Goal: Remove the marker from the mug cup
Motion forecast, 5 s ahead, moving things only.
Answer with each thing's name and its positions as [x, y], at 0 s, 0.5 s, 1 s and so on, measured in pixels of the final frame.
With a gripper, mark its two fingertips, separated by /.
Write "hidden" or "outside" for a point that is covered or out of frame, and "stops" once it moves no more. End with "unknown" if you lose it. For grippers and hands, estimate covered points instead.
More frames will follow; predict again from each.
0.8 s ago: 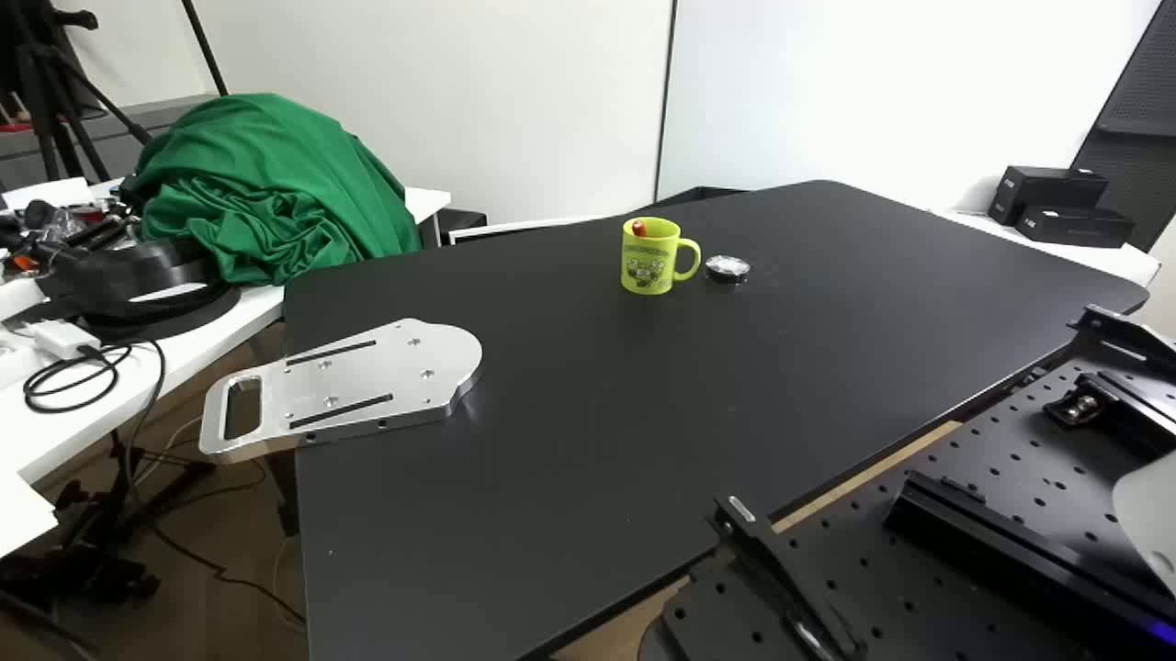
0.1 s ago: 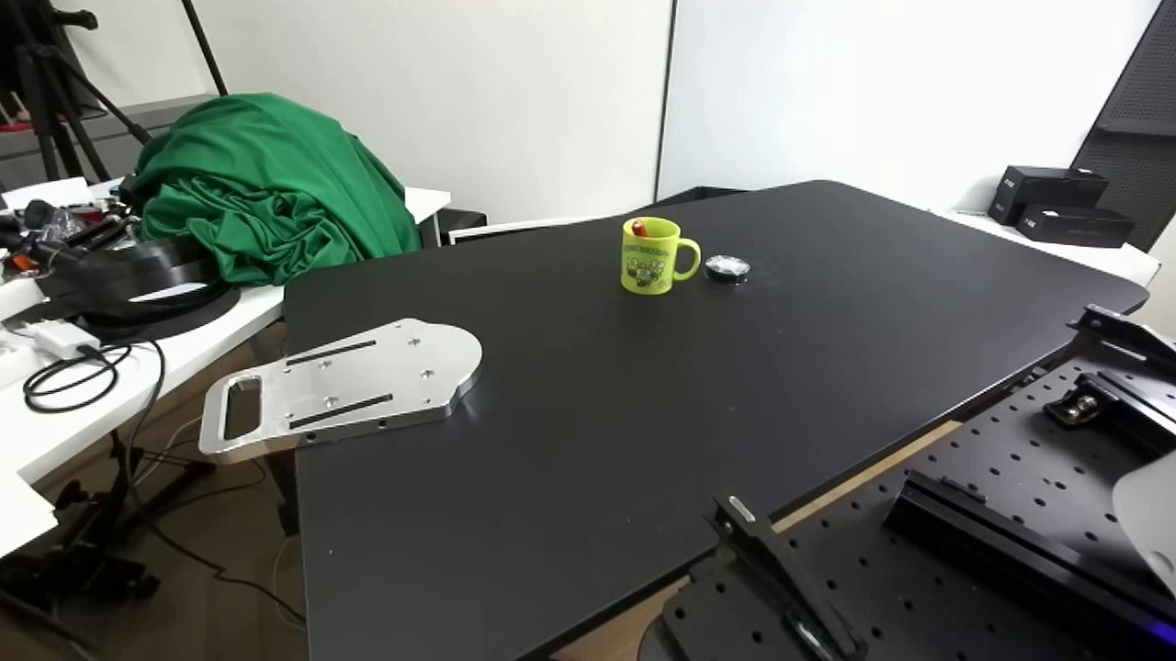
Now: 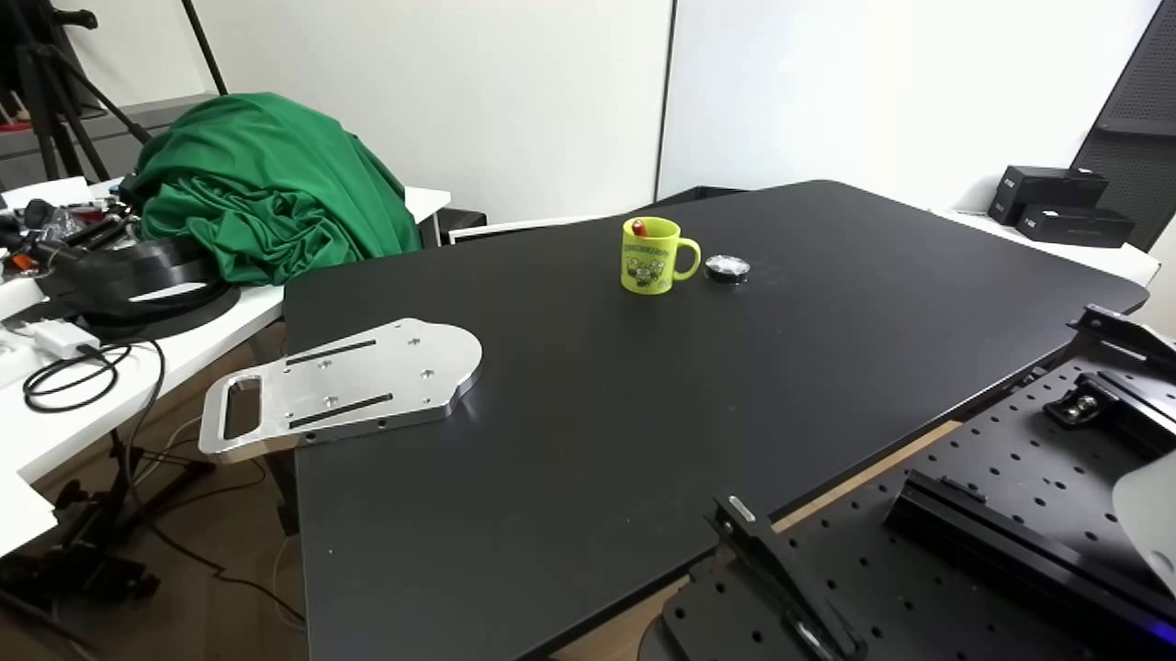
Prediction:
gripper: outside outside/[744, 2] [692, 20]/[661, 35] [677, 68]/[658, 94] [662, 87]/[647, 117] [639, 123]/[628, 153] [622, 167]/[612, 200] [615, 176]/[604, 210] [616, 177]/[606, 212] [623, 181]/[616, 217] [637, 200]/[631, 236]

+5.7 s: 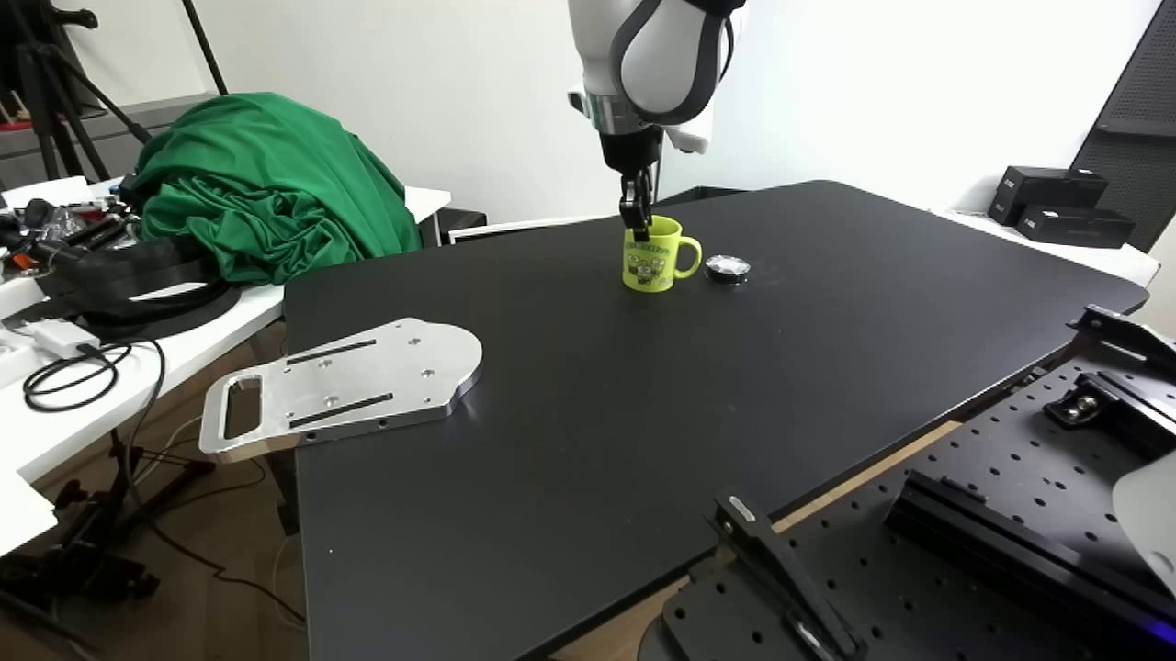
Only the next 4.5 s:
marker with red cap: [649, 252] [654, 239] [663, 206] [689, 176] [762, 210] [814, 249] [820, 286] [819, 300] [812, 301] [805, 302]
gripper: [643, 222]/[640, 237] [646, 216]/[644, 225] [653, 179]/[651, 187] [674, 132]/[670, 139] [746, 162]/[744, 167] [800, 219]/[800, 221] [799, 262]/[798, 263] [793, 272]/[792, 273] [770, 242]/[765, 247] [727, 179]/[717, 193]

